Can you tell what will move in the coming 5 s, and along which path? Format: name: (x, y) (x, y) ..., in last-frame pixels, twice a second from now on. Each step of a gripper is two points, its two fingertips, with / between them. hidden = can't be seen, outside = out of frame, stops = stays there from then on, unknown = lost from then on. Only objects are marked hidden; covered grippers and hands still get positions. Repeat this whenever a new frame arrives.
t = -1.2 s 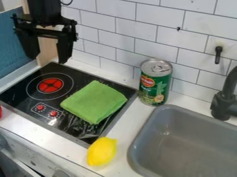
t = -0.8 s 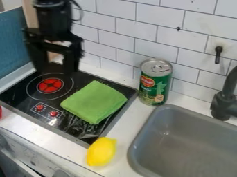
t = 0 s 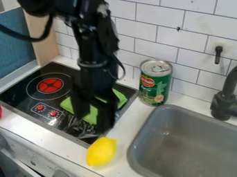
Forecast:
yellow lemon: (101, 151) (101, 151) (101, 151) (98, 141) (86, 110) (64, 81) (48, 73) (37, 72) (25, 74) (21, 79) (18, 84)
black robot gripper: (80, 118)/(101, 133) (88, 133)/(109, 149) (88, 146)/(109, 161) (86, 141)/(108, 155) (74, 111)/(97, 121) (53, 83)/(75, 89) (38, 76)/(59, 80) (27, 76)/(47, 79) (15, 77)/(35, 81) (10, 82)/(33, 86) (5, 88)/(30, 92)

